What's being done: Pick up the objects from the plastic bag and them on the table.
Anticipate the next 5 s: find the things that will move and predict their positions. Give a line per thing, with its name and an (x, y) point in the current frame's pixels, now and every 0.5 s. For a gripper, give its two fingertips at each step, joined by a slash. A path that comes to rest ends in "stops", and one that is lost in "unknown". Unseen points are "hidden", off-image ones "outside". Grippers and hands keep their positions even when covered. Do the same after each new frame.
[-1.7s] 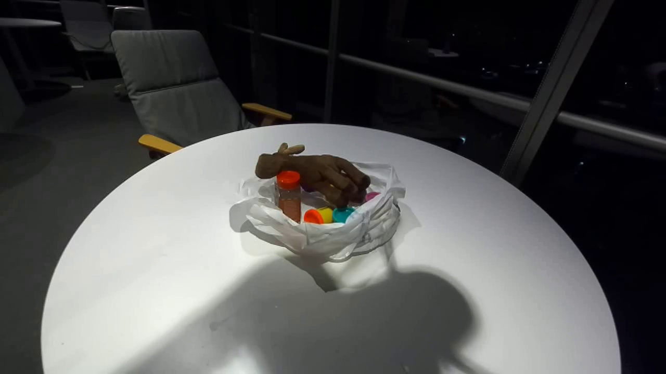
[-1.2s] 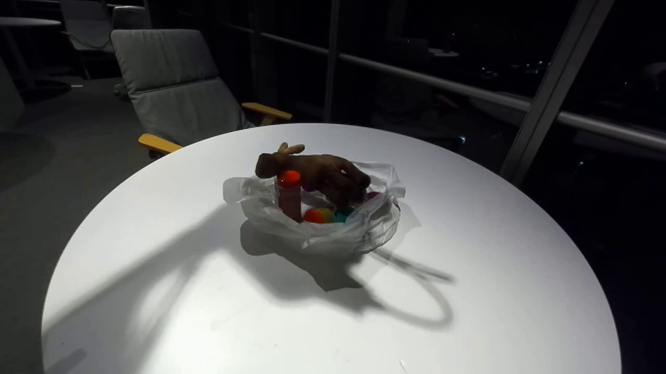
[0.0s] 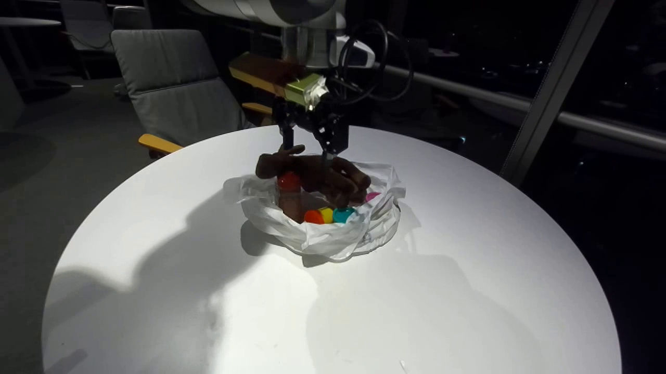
brown plush moose: (316, 175) (317, 176) (317, 171) (311, 132) (271, 106) (164, 121) (159, 170) (156, 214) (154, 229) stops
gripper: (326, 168)/(290, 150) (333, 174)/(303, 156) (327, 182)/(315, 173) (337, 153)/(334, 151) (294, 89)/(290, 87) (170, 125)/(164, 124) (165, 179)/(160, 180) (181, 189)/(158, 192) (256, 146)/(211, 141) (302, 158)/(257, 150) (329, 170)/(285, 160)

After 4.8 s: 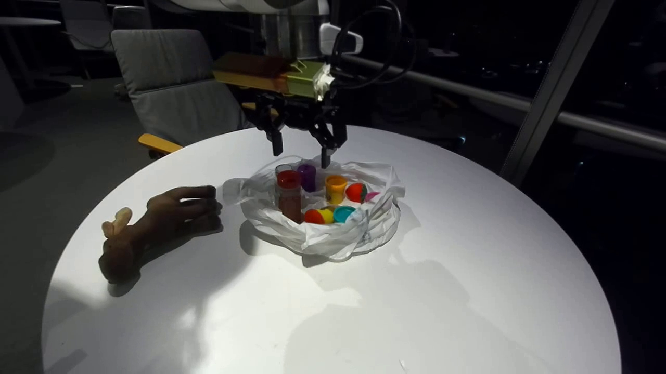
spice jar with red lid: (289, 196) (289, 196) (289, 196) (289, 180) (289, 162) (267, 168) (218, 202) (217, 213) (223, 221) stops
gripper: (324, 166)/(280, 155) (318, 178)/(275, 167) (309, 190)/(268, 180) (299, 188)/(278, 183) (310, 170)/(286, 166) (267, 138)/(236, 134) (220, 189)/(190, 185) (232, 216)/(205, 215) (246, 160)/(199, 154) (276, 147)/(230, 142) (296, 165)/(257, 160)

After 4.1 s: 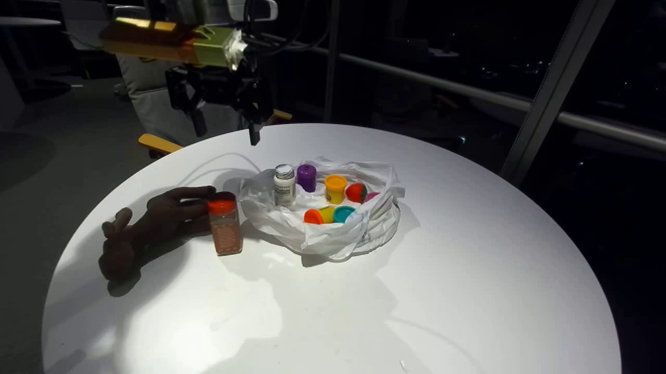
white pill bottle: (284, 185) (284, 185) (284, 185) (284, 185) (284, 185) (284, 185) (284, 185) (284, 185) (285, 184) (288, 181) (296, 156)
gripper: (255, 142)/(205, 135) (283, 157)/(239, 152) (301, 166)/(263, 160) (310, 176)/(276, 172) (304, 166)/(291, 164) (298, 150)/(292, 150) (290, 173)/(262, 169) (298, 171)/(262, 165) (301, 170)/(276, 167) (297, 175)/(280, 173) (308, 151)/(290, 148)

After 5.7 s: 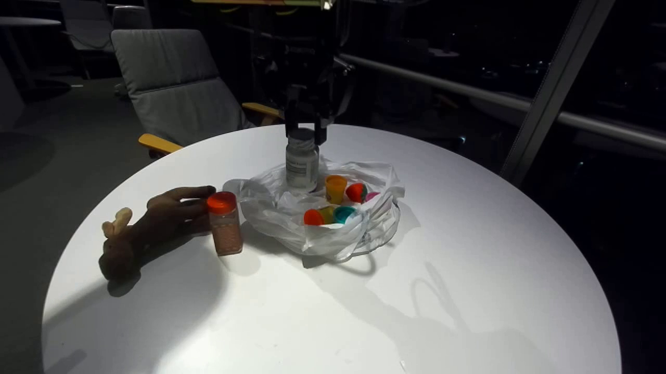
white pill bottle: (302, 160) (348, 248) (339, 287) (334, 301) (332, 307) stops
yellow tub with light orange lid: (335, 189) (335, 189) hidden hidden (335, 189) (335, 189) (335, 189) (336, 189) (337, 189) (341, 187) (351, 179)
gripper: (322, 145)/(297, 139) (373, 236)/(343, 222) (361, 280)/(332, 266) (377, 286)/(322, 261) (382, 206)/(322, 185) (353, 179)/(294, 159) (353, 173)/(300, 163) (337, 184)/(296, 180) (359, 188)/(322, 185) (363, 189)/(328, 186) (360, 185)/(341, 183)

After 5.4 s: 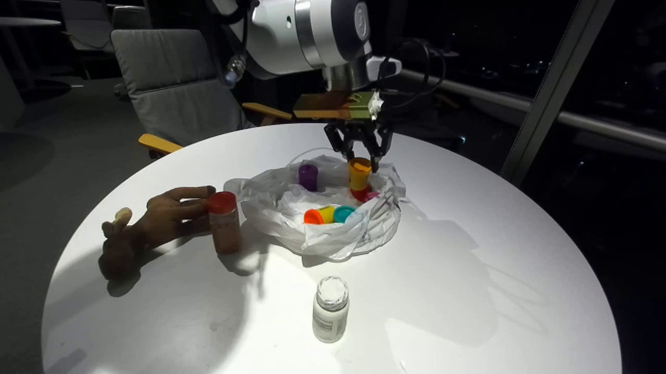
yellow tub with light orange lid: (359, 173) (323, 204) (288, 235) (266, 260) (257, 275) stops
gripper: (375, 171)/(355, 169) (375, 171)/(349, 173) (307, 225)/(278, 232) (286, 253)/(257, 259) (279, 262)/(241, 272) (315, 180)/(262, 196) (325, 144)/(279, 152) (323, 175)/(285, 181) (331, 171)/(299, 176) (326, 170)/(308, 173) (340, 161)/(321, 165)

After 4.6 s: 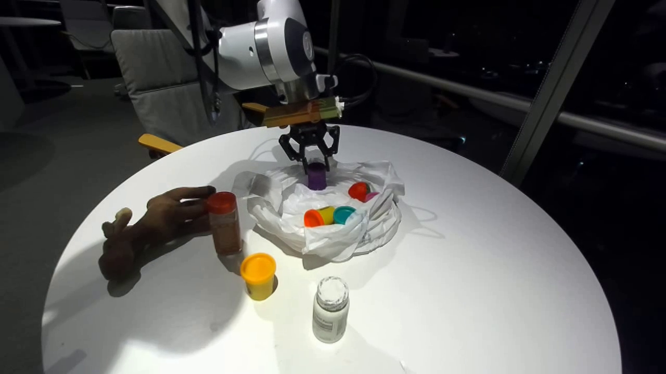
purple tub: (316, 176) (310, 169) (304, 162) (284, 169) (204, 231) (152, 263) (178, 258) stops
gripper: (328, 170)/(309, 173) (343, 159)/(324, 163) (336, 152)/(313, 156) (313, 150)/(287, 155) (248, 205)/(215, 210) (174, 248)/(135, 254) (201, 240)/(170, 244) (202, 246)/(175, 249) (215, 226)/(165, 232) (229, 191)/(177, 194) (288, 166)/(245, 164)

